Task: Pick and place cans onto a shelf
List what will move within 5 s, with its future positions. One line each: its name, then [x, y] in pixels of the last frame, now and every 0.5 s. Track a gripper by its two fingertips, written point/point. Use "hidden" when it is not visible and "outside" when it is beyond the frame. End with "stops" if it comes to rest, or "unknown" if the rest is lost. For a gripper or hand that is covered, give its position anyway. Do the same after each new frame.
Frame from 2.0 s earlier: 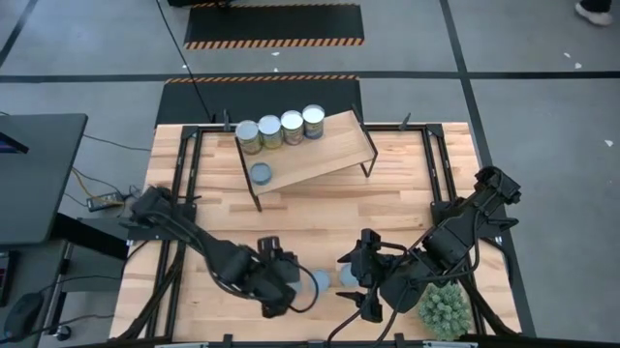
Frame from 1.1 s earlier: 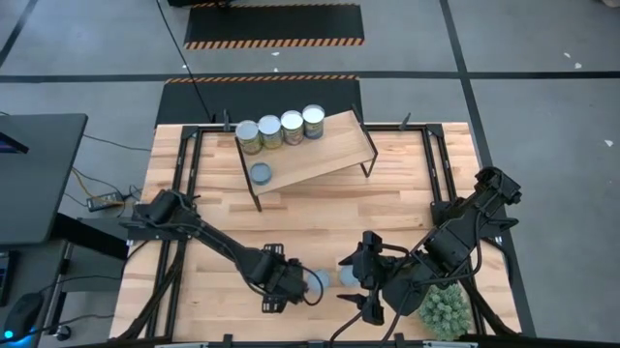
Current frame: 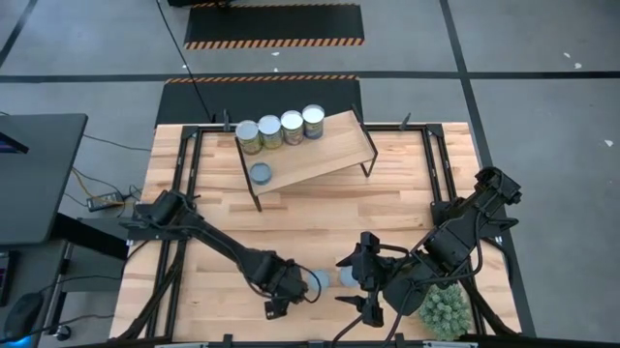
small red-labelled can with blue lid: hidden [292, 284] [292, 284] [292, 284] [292, 284] hidden hidden hidden [298, 239] hidden hidden
robot's left gripper: [274, 278]/[279, 301] [277, 258]/[283, 282] [284, 265]/[288, 280] [284, 269]/[287, 279] [285, 275]/[286, 276] [289, 265]/[289, 265] [292, 250]/[292, 250] [296, 230]/[296, 230] [297, 227]/[297, 239] [294, 233]/[292, 256] [299, 232]/[298, 258]

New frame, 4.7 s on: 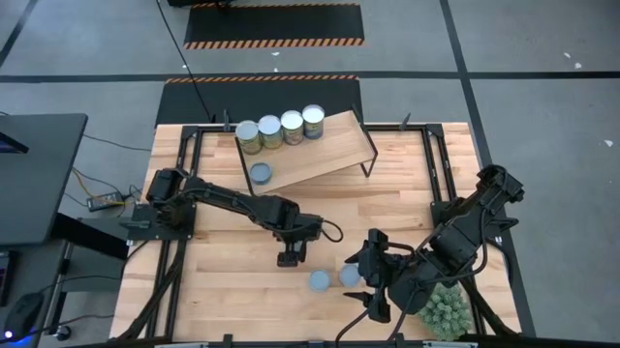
small red-labelled can with blue lid: hidden hidden hidden [298, 248] [300, 246] hidden hidden hidden hidden [282, 166] [281, 166]
robot's left gripper: [295, 230]/[295, 256] [299, 229]/[298, 255] [299, 229]/[297, 255] [298, 232]/[296, 256] [298, 237]/[297, 255] [298, 210]/[304, 227] [292, 168]/[303, 183] [279, 153]/[289, 169] stops

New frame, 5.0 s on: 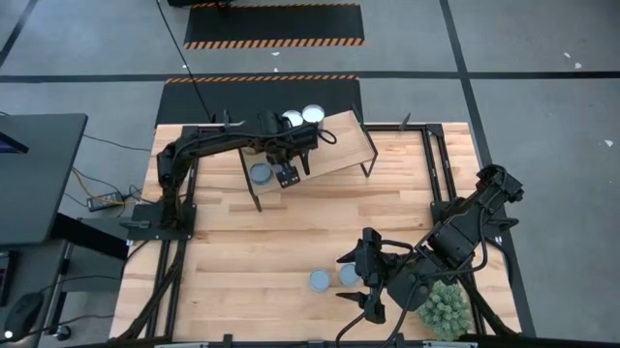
robot's left gripper: [278, 151]/[287, 172] [278, 149]/[287, 171] [290, 140]/[301, 162] [298, 197]/[303, 225] [303, 246]/[305, 276] [311, 277]/[315, 305] [315, 265]/[321, 290] [323, 261]/[330, 285] [321, 269]/[326, 293] [319, 273]/[323, 297] [320, 279]/[323, 298]
robot's right gripper: [337, 295]/[338, 263] [337, 295]/[338, 263] [338, 295]/[339, 263] [360, 279]/[360, 248] [370, 281]/[371, 250] [371, 284]/[373, 253] [367, 282]/[370, 251] stops

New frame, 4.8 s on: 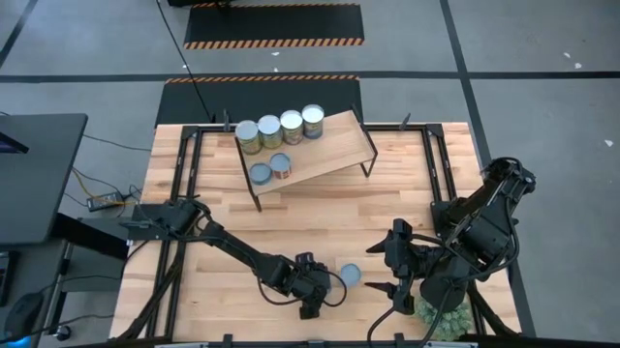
small can with blue lid: [321, 282] hidden hidden hidden hidden hidden hidden hidden [306, 162] [306, 162] hidden
robot's left gripper: [320, 277]/[323, 299] [318, 275]/[321, 294] [318, 228]/[328, 244] [316, 174]/[329, 188] [302, 156]/[316, 169] [298, 152]/[312, 164] [297, 152]/[312, 165] [295, 151]/[310, 166] [296, 158]/[309, 173] stops
robot's right gripper: [365, 284]/[368, 253] [365, 285]/[368, 253] [365, 280]/[368, 249] [364, 267]/[368, 237] [362, 264]/[366, 234] [360, 267]/[364, 237] stops

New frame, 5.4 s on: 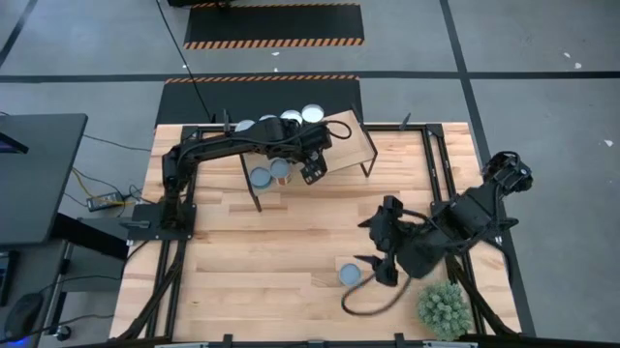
robot's left gripper: [302, 146]/[313, 163] [304, 150]/[313, 169] [305, 150]/[311, 170] [308, 153]/[315, 173] [314, 142]/[323, 161] [309, 139]/[319, 157] [307, 139]/[317, 157] [306, 141]/[319, 156] [302, 143]/[318, 156] [302, 146]/[317, 159] [296, 147]/[314, 163]
robot's right gripper: [354, 257]/[359, 228] [343, 213]/[351, 187] [346, 183]/[357, 162] [349, 178]/[359, 161] [374, 158]/[383, 142] [380, 154]/[390, 140] stops

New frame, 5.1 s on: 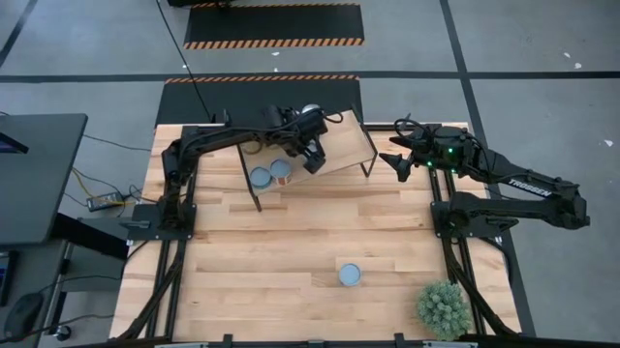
robot's left gripper: [296, 145]/[314, 161] [304, 138]/[323, 154] [306, 150]/[323, 168] [325, 164]/[331, 187] [317, 149]/[321, 175] [313, 151]/[315, 171] [307, 165]/[307, 179] [298, 162]/[298, 176] [298, 162]/[298, 175] [301, 174]/[299, 188] [298, 176]/[296, 191]
robot's right gripper: [379, 154]/[389, 140] [379, 154]/[389, 140] [379, 154]/[389, 140] [377, 150]/[388, 136] [375, 145]/[383, 134] [370, 144]/[377, 133] stops

